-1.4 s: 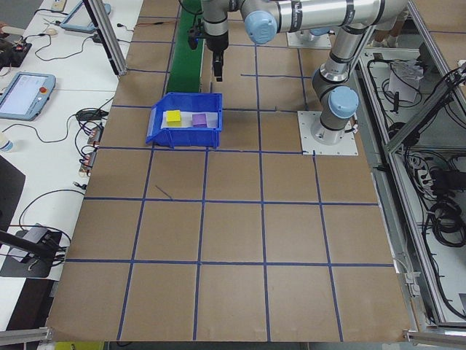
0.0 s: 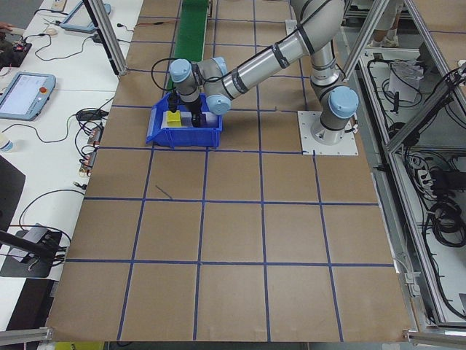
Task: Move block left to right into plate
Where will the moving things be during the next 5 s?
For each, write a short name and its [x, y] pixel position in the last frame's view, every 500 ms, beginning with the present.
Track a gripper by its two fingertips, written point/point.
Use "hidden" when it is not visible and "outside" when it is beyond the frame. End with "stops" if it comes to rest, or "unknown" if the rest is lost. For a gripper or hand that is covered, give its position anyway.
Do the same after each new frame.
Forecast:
purple block: [199, 122] [195, 103] [191, 84] [187, 69] [187, 73] [186, 73] [186, 70] hidden hidden [188, 54] [188, 52]
yellow block: [173, 119] [173, 119] [173, 119] [173, 119] [173, 119] [173, 119] [173, 119] [173, 119] [173, 119] [173, 119] [171, 108]
black robot gripper: [197, 126]/[198, 117] [192, 107]/[194, 98] [187, 88]/[191, 79] [183, 74]/[188, 65] [182, 78]/[188, 69] [179, 78]/[187, 69] [176, 75]/[183, 65] [174, 97]/[178, 87] [172, 118]/[173, 109] [173, 123]/[174, 113] [171, 114]/[172, 104]

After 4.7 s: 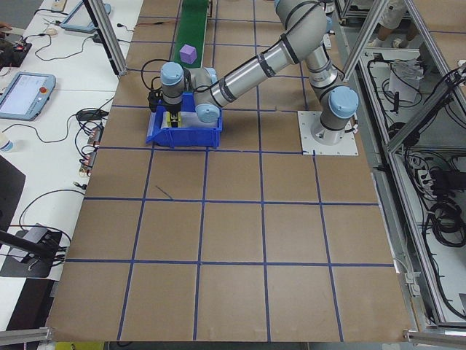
purple block: [188, 54] [189, 50] [189, 48] hidden hidden hidden [192, 32] [192, 28] [192, 24] [193, 21] [193, 17]
yellow block: [173, 119] [169, 97] [169, 79] [179, 73] [183, 71] [186, 71] [189, 69] [190, 65] [190, 60] [191, 57] [191, 53]
black robot gripper: [174, 125]/[174, 115] [168, 103]/[170, 93] [168, 86]/[171, 76] [177, 79]/[181, 69] [185, 74]/[189, 64] [192, 69]/[196, 59] [200, 65]/[204, 55] [213, 63]/[215, 54] [226, 61]/[226, 53] stops

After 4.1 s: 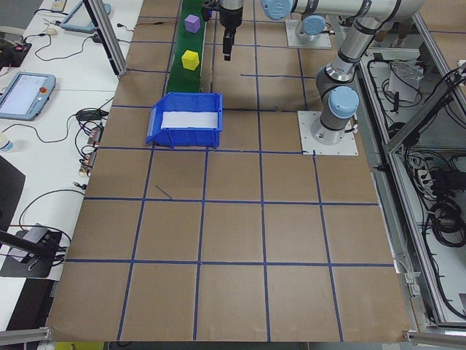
purple block: [192, 23] [193, 20] [193, 17] [194, 14] [194, 11] [194, 8] [195, 3] hidden hidden hidden hidden
yellow block: [190, 60] [191, 56] [191, 52] [192, 49] [192, 45] [193, 42] [193, 38] [194, 34] [195, 31] [195, 27] [195, 24]

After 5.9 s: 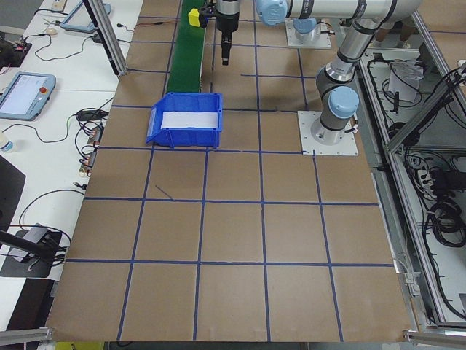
yellow block: [196, 18] [197, 14] [197, 11] [198, 8] [198, 6] [199, 3] [199, 1] hidden hidden hidden hidden

